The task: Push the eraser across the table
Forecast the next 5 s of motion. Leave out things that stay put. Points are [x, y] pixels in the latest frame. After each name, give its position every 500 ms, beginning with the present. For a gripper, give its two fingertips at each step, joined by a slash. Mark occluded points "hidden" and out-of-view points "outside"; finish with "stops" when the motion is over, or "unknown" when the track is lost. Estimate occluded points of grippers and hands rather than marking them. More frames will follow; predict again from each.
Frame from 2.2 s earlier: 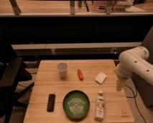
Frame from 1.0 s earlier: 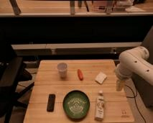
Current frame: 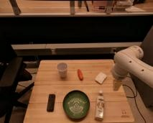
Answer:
robot's right gripper: [114, 90]/[110, 73] [109, 89]/[103, 72] [102, 89]/[96, 73] [95, 90]/[88, 73] [92, 89]/[84, 73] [86, 89]/[78, 74] [80, 90]/[71, 76] [76, 93]/[66, 79] [74, 94]/[64, 81] [72, 96]/[62, 83] [71, 97]/[61, 85]

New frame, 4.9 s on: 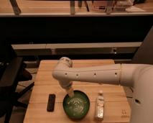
black rectangular eraser: [51, 103] [51, 103] [51, 103] [51, 103] [51, 103] [51, 103] [51, 103] [51, 103] [51, 103] [50, 103] [49, 105]
robot's right gripper: [71, 97]/[61, 84] [71, 98]/[60, 85] [70, 98]/[60, 86] [69, 98]/[60, 88] [65, 95]/[63, 93] [64, 95]/[63, 94] [62, 96]/[62, 95] [61, 97]/[60, 96] [58, 98]/[57, 97] [54, 99]/[53, 98] [48, 100]/[47, 100]

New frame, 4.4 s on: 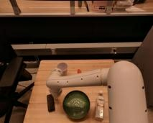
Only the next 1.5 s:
black rectangular eraser: [51, 103] [49, 105] [48, 106] [46, 108]
robot's right gripper: [55, 99]/[54, 98] [50, 100]/[49, 99] [46, 102]/[45, 101] [44, 103]/[43, 103]

